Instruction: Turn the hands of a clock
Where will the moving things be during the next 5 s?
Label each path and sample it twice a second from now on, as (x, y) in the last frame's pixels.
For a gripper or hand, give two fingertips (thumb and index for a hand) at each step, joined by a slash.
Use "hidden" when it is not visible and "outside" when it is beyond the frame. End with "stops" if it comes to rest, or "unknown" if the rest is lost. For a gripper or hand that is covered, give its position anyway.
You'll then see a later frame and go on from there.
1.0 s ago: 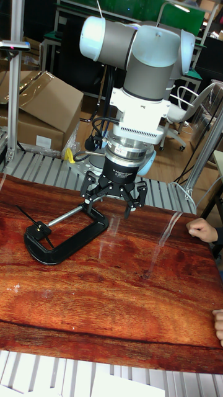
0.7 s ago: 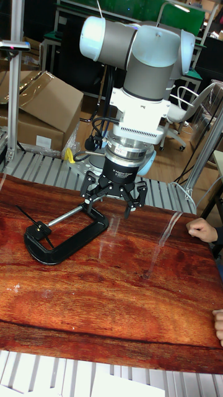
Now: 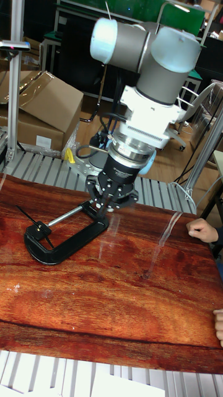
black C-clamp: (67, 234) (67, 234) (67, 234) (67, 234) (67, 234) (67, 234) (67, 234) (66, 238) (65, 243) (58, 253) (48, 264)
black square clock mechanism: (39, 231) (39, 231) (39, 231) (39, 231) (39, 231) (39, 231) (39, 231) (38, 230) (36, 229) (33, 230) (30, 229)
thin black clock hand: (36, 225) (36, 225) (36, 225) (36, 225) (36, 225) (36, 225) (36, 225) (36, 223) (36, 222) (35, 222) (37, 220)
black two-finger gripper: (99, 217)/(102, 218) (64, 206)/(67, 206) (36, 196)/(39, 197) (24, 196)/(28, 197) (23, 198)/(27, 199) (17, 210)/(20, 211) (14, 219)/(17, 219) (14, 217)/(17, 217) (14, 214)/(17, 213) (15, 210)/(17, 210) (15, 210)/(17, 210)
hand on the left: (190, 232)/(192, 236) (190, 232)/(192, 236) (190, 232)/(192, 235) (190, 232)/(192, 235) (190, 232)/(192, 235) (181, 227)/(179, 225) (143, 212)/(136, 204) (128, 213)/(121, 208) (130, 222)/(124, 224) (132, 246)/(125, 252) (122, 274)/(108, 283)

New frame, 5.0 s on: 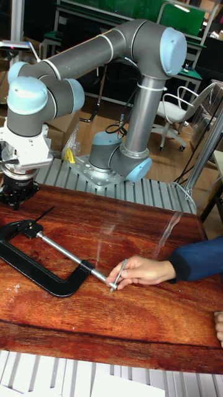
thin black clock hand: (37, 220) (37, 220) (37, 220) (37, 220) (38, 221) (39, 222) (42, 224) (41, 227) (40, 231) stops
black two-finger gripper: (15, 210)/(17, 210) (27, 208)/(30, 207) (37, 209)/(39, 209) (46, 213)/(49, 212) (49, 216)/(52, 216) (50, 219)/(53, 218) (50, 224)/(53, 224) (48, 229)/(51, 229) (46, 234)/(49, 234) (45, 235)/(48, 235) (50, 220)/(53, 219)
hand on the left: (122, 274)/(108, 283) (172, 256)/(166, 260) (193, 240)/(187, 241) (194, 236)/(190, 239) stops

